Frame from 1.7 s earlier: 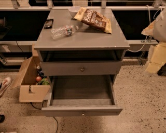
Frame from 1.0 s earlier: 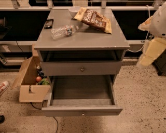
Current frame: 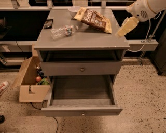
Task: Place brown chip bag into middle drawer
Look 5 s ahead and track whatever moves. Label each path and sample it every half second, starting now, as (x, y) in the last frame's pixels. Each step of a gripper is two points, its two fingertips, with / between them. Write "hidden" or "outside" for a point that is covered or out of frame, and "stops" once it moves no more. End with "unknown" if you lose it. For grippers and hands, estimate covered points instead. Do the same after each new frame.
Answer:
robot gripper with yellow fingers: (117, 36)/(126, 9) (114, 36)/(123, 10) (110, 36)/(119, 14) (104, 35)/(113, 18) (100, 33)/(109, 17) (96, 30)/(106, 16) (94, 29)/(103, 15) (91, 28)/(100, 15) (89, 28)/(97, 15) (89, 26)/(97, 15) (92, 22)/(98, 15)

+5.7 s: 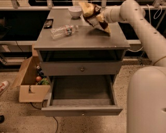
brown chip bag: (95, 17) (102, 14) (104, 14) (104, 15) (107, 21) (103, 37) (100, 47) (97, 55) (93, 72) (91, 82) (89, 86)
robot gripper with yellow fingers: (97, 17)/(100, 14) (105, 13)/(109, 9) (107, 13)/(112, 8) (108, 16)/(113, 9) (114, 23)/(120, 16) (111, 39)/(116, 31) (107, 48)/(112, 41) (104, 55)/(108, 49) (98, 72)/(101, 66) (95, 81)/(98, 76) (92, 85)/(94, 81)

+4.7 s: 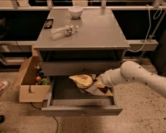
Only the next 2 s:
brown chip bag: (90, 85) (88, 87) (84, 88) (83, 90) (81, 95)
robot gripper with yellow fingers: (94, 84)/(96, 79) (91, 86)/(93, 81) (87, 88)/(89, 83) (86, 88)/(89, 83) (85, 90)/(88, 83)

